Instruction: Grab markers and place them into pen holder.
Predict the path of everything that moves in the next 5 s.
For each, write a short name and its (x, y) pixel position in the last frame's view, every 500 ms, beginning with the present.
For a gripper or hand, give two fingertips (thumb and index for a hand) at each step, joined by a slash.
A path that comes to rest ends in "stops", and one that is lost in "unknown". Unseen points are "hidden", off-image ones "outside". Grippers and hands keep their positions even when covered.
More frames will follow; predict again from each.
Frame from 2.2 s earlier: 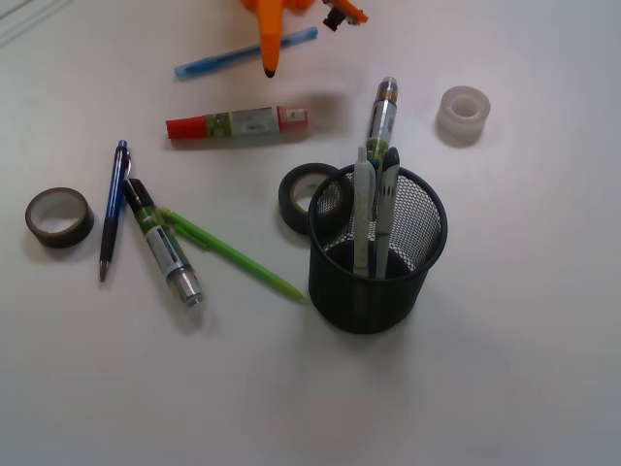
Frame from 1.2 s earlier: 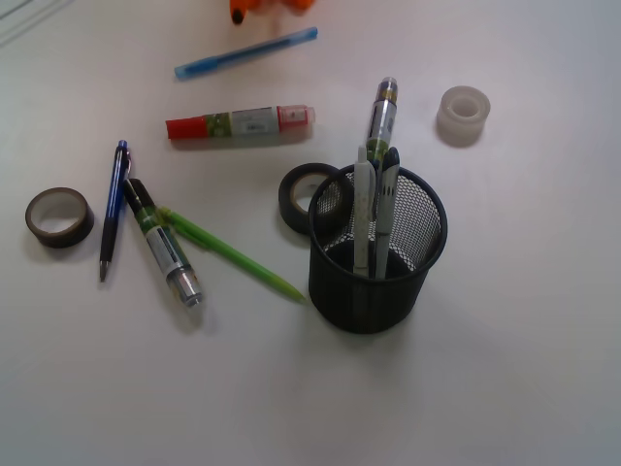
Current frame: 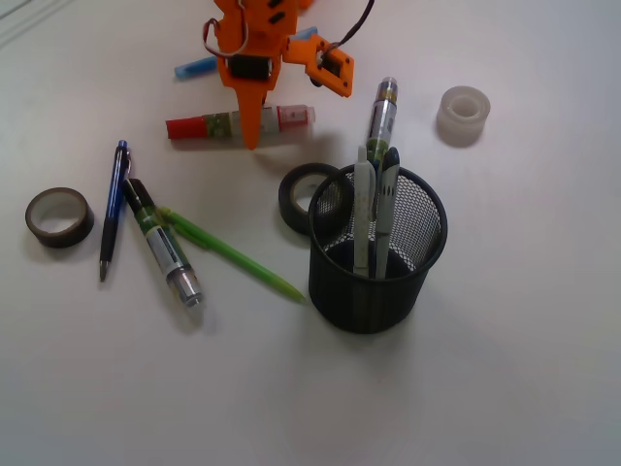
red-capped marker: (241, 122) (243, 96) (268, 25) (367, 49) (413, 138) (398, 192) (378, 219) (373, 226) stops
blue-capped marker: (380, 134) (380, 134) (380, 134) (380, 134) (380, 134) (380, 134) (380, 134) (380, 134) (379, 135) (394, 152) (418, 167)
white pen: (363, 225) (363, 225) (363, 225) (363, 225) (363, 225) (356, 224) (345, 222) stops
grey pen with dark tip: (384, 227) (384, 227) (384, 227) (384, 227) (384, 227) (388, 226) (395, 225) stops
orange robot gripper: (251, 149)/(255, 102) (256, 122)/(258, 90) (275, 54)/(277, 24) (354, 75)/(382, 64) (395, 159)/(446, 147) (346, 157)/(423, 147) (275, 104)/(379, 101) (303, 108)/(399, 107) (330, 122)/(407, 120) (364, 138)/(411, 134) (389, 149)/(427, 146)

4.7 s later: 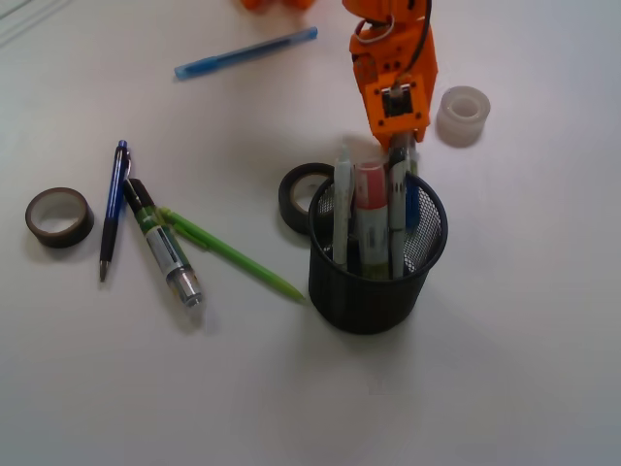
red-capped marker: (373, 231) (373, 231) (373, 226) (372, 226) (368, 227) (363, 235) (357, 231) stops
blue-capped marker: (406, 163) (427, 169) (475, 42) (441, 25) (451, 102) (408, 232) (370, 266) (359, 265) stops
white pen: (342, 221) (342, 221) (342, 221) (341, 222) (337, 223) (332, 236) stops
orange robot gripper: (387, 148)/(419, 142) (391, 149)/(432, 149) (430, 53)/(465, 32) (401, 44)/(449, 44) (406, 150)/(457, 138) (351, 192)/(445, 173) (334, 162)/(448, 170) (176, 118)/(284, 145) (114, 158)/(199, 154) (121, 220)/(199, 188) (132, 257)/(207, 220)

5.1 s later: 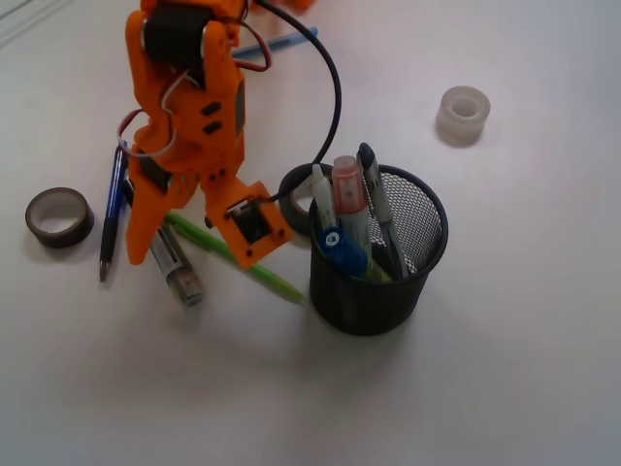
blue-capped marker: (356, 264) (356, 264) (356, 264) (356, 264) (356, 264) (356, 264) (356, 264) (354, 262) (346, 252) stops
black-capped marker: (163, 243) (163, 243) (172, 221) (183, 157) (274, 115) (419, 108) (476, 153) (458, 223) (390, 245) stops
green mechanical pencil: (231, 253) (228, 249) (230, 239) (231, 235) (243, 234) (264, 232) (261, 194) (244, 144) stops
dark blue pen with black grip: (114, 210) (114, 210) (114, 210) (114, 210) (144, 201) (194, 187) (208, 148) (201, 104) stops
brown tape roll: (59, 217) (59, 217) (59, 217) (59, 217) (98, 218) (164, 219) (173, 189) (144, 155) (116, 179) stops
black tape roll: (315, 199) (315, 199) (315, 199) (315, 199) (315, 199) (315, 199) (309, 181) (300, 156) stops
orange robot gripper: (135, 263)/(210, 226) (131, 282)/(204, 249) (160, 253)/(205, 233) (169, 180)/(214, 166) (255, 136)/(306, 119) (400, 130)/(450, 108) (456, 174)/(509, 145) (437, 229)/(499, 201) (369, 209)/(451, 196) outside outside
human hand: outside outside outside outside outside (264, 165)/(288, 207) (211, 131)/(240, 171) (140, 85)/(176, 123) outside outside outside

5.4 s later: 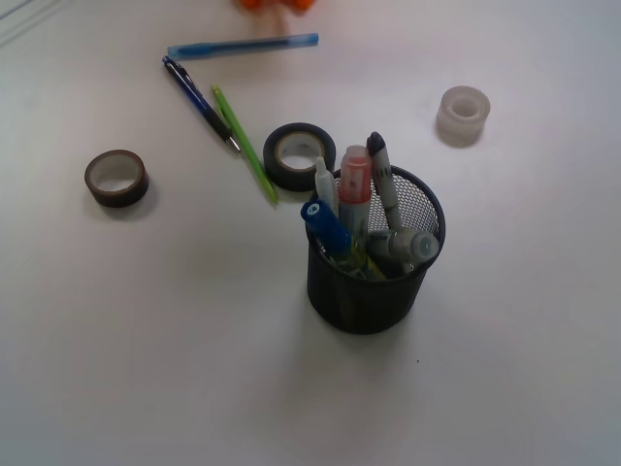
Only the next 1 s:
orange robot gripper: outside (289, 64)/(271, 78) (273, 69)/(269, 77)
human hand: outside (53, 0)/(67, 3) (282, 140)/(314, 166)

